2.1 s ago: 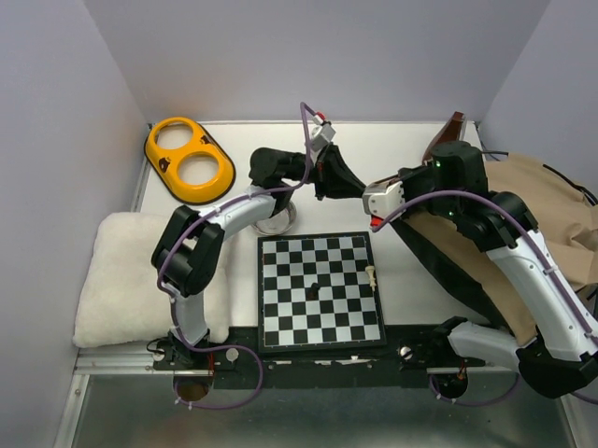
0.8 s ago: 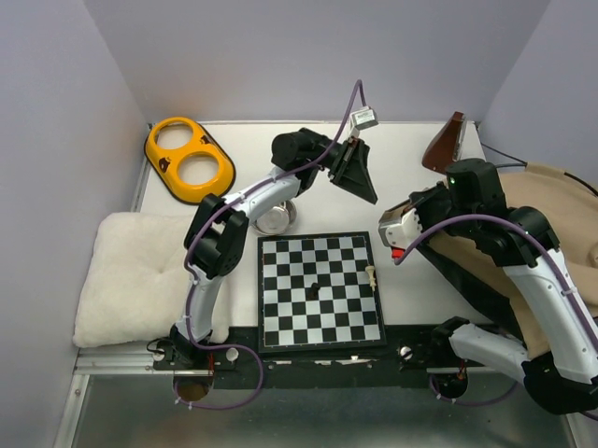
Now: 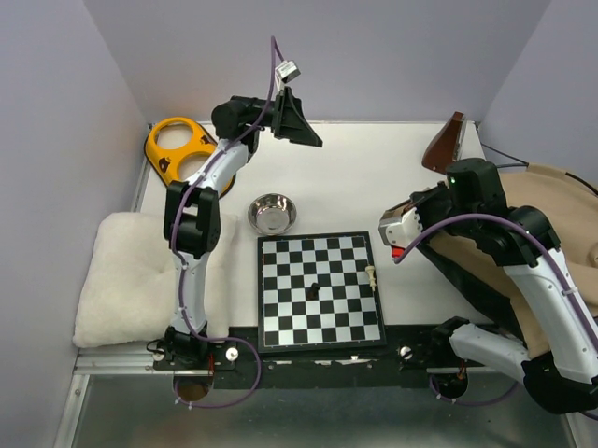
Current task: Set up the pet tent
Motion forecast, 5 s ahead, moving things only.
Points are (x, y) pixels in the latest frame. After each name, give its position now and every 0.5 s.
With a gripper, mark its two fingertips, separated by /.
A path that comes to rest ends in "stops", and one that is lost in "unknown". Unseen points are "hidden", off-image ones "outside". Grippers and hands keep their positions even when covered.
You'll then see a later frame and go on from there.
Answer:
tan fabric pet tent with black poles: (523, 250) (524, 250) (525, 251) (525, 251) (525, 251) (526, 253) (528, 256) (526, 259) stops
robot's left gripper: (320, 140)/(315, 137) (297, 92)/(317, 91) (290, 141)/(315, 164) (371, 206)/(375, 227) (391, 216)/(392, 232) (396, 221)/(396, 221) (394, 228)/(394, 228) (387, 238)/(387, 238) (389, 234)/(389, 234) (391, 222)/(393, 231) (409, 206)/(412, 221)
robot's right gripper: (414, 196)/(414, 196) (416, 195)/(416, 195) (418, 195)/(418, 195) (418, 196)/(418, 196) (418, 196)/(418, 196) (420, 196)/(420, 196) (420, 206)/(420, 206) (416, 213)/(416, 213) stops

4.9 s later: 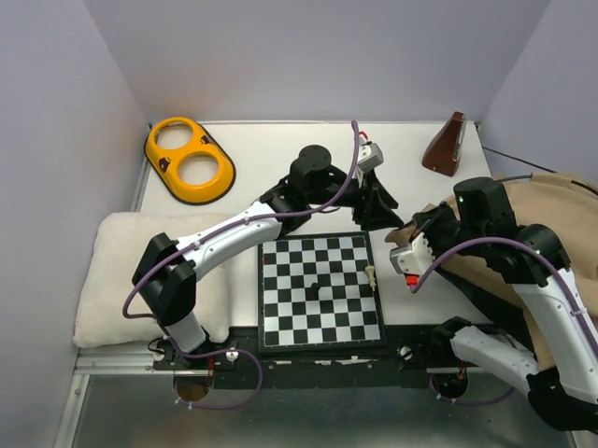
tan fabric pet tent with black poles: (528, 262) (525, 266) (500, 250) (439, 226) (411, 208) (400, 201) (400, 201) (400, 201) (400, 200) (397, 189) (400, 189)
robot's left gripper: (400, 207)/(404, 223) (414, 230)/(414, 230) (388, 211)/(388, 211) (340, 165)/(340, 165) (298, 140)/(304, 149) (281, 147)/(288, 161) (317, 216)/(321, 227) (297, 239)/(303, 258) (297, 229)/(305, 248) (313, 231)/(319, 249) (320, 220)/(326, 234)
robot's right gripper: (416, 217)/(416, 217) (414, 215)/(414, 215) (406, 249)/(401, 212) (395, 233)/(399, 179) (391, 213)/(397, 174) (392, 205)/(405, 172) (376, 244)/(382, 213) (343, 248)/(329, 222) (320, 225)/(320, 225) (317, 192)/(317, 192) (321, 189)/(321, 189)

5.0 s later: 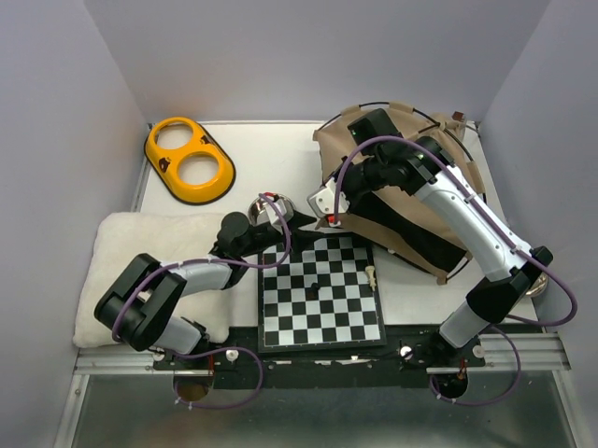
tan fabric pet tent with black poles: (400, 189) (413, 193) (416, 201) (414, 199) (414, 198) (414, 198) (415, 197) (416, 196) (416, 195) (412, 194) (409, 195)
robot's left gripper: (320, 220)/(325, 234) (324, 228)/(324, 228) (325, 226)/(325, 226) (326, 225)/(326, 225) (326, 226)/(326, 226) (327, 227)/(327, 227) (328, 228)/(328, 228) (334, 223)/(334, 224) (340, 218)/(341, 218) (336, 223)/(336, 223) (335, 218)/(335, 218)
robot's right gripper: (321, 189)/(321, 189) (334, 194)/(334, 194) (339, 210)/(339, 210) (337, 209)/(337, 209) (337, 207)/(337, 207) (336, 211)/(336, 211) (335, 212)/(335, 212) (336, 213)/(336, 213) (337, 214)/(337, 214) (348, 205)/(345, 201) (355, 192)/(355, 192)

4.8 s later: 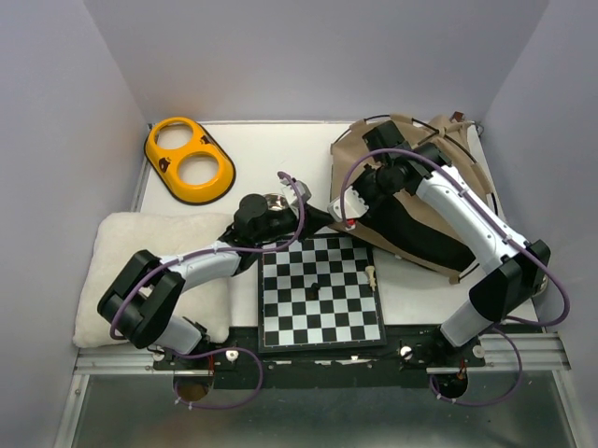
tan fabric pet tent with black poles: (412, 194) (404, 197) (396, 200) (389, 203) (382, 202) (374, 201) (369, 201) (368, 203) (336, 185) (338, 181) (338, 180)
black and white chessboard: (320, 291) (320, 291) (320, 291) (320, 291) (320, 291) (320, 291) (320, 291) (320, 291) (320, 291) (309, 290) (306, 290)
cream chess piece: (371, 277) (371, 277) (371, 277) (371, 277) (368, 278) (365, 279) (363, 279) (363, 280) (348, 264) (337, 255) (335, 253)
black chess piece: (314, 290) (314, 290) (314, 290) (314, 290) (314, 290) (314, 290) (314, 290) (314, 290) (314, 290) (303, 289) (301, 288)
robot's left gripper: (334, 220)/(334, 220) (344, 207)/(346, 210) (344, 214)/(344, 214) (326, 212)/(326, 212) (322, 212)/(322, 212) (310, 202)/(310, 202) (308, 198)/(309, 201) (320, 195)/(320, 195) (283, 182)/(283, 182) (281, 172)/(281, 172) (282, 176)/(282, 176)
robot's right gripper: (355, 192)/(355, 192) (352, 195)/(352, 195) (355, 206)/(342, 186) (385, 150)/(384, 123) (396, 153)/(395, 136) (396, 142)/(396, 139) (397, 145)/(397, 143) (396, 145)/(396, 144) (408, 142)/(412, 115) (413, 127)/(421, 104) (400, 132)/(405, 113)

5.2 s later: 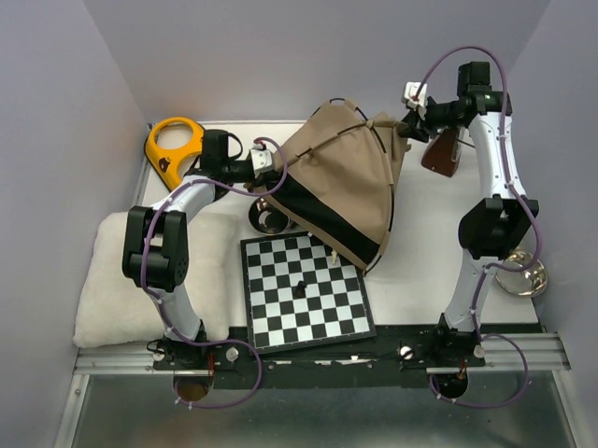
tan fabric pet tent with black poles: (338, 180) (339, 174) (328, 166) (314, 174) (300, 189) (302, 184) (306, 178) (303, 183) (300, 189) stops
cream chess piece: (335, 253) (333, 250) (334, 249) (339, 250) (345, 252) stops
robot's left gripper: (282, 177)/(282, 177) (285, 155)/(285, 155) (268, 103)/(276, 114) (229, 93)/(244, 121) (300, 95)/(302, 108) (295, 111)/(297, 125) (301, 111)/(303, 124) (306, 123)/(306, 124) (301, 124)/(301, 124) (283, 123)/(283, 123) (262, 118)/(262, 118)
robot's right gripper: (397, 134)/(399, 123) (412, 117)/(412, 117) (420, 104)/(420, 104) (394, 131)/(394, 131) (369, 133)/(369, 133) (366, 131)/(366, 131) (364, 131)/(364, 131) (362, 133)/(362, 133) (365, 135)/(365, 135) (385, 150)/(385, 150) (401, 168)/(401, 168)

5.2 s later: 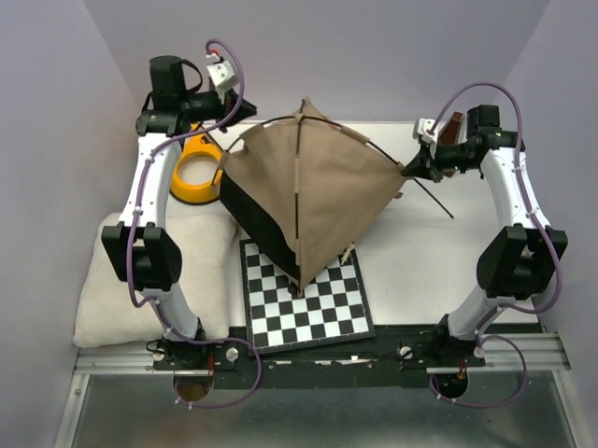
tan fabric pet tent with black poles: (305, 189) (329, 182) (320, 151) (301, 137) (292, 132) (290, 131) (289, 129) (288, 128) (289, 125) (293, 121) (294, 119)
cream chess piece: (348, 252) (377, 286) (376, 317) (388, 326) (392, 329) stops
robot's left gripper: (255, 110)/(255, 110) (218, 55)/(234, 68) (253, 100)/(265, 110) (352, 201)/(357, 208) (374, 220)/(376, 224) (364, 232)/(366, 235) (366, 218)/(368, 218) (366, 220)/(368, 220) (363, 223)/(363, 223) (361, 207)/(361, 207) (365, 201)/(365, 201)
robot's right gripper: (403, 171)/(403, 171) (414, 165)/(414, 165) (386, 160)/(386, 160) (356, 142)/(356, 142) (348, 139)/(348, 139) (346, 138)/(346, 138) (342, 137)/(342, 137) (342, 136)/(342, 136) (336, 134)/(345, 133) (382, 158)/(403, 145) (351, 199)/(361, 184)

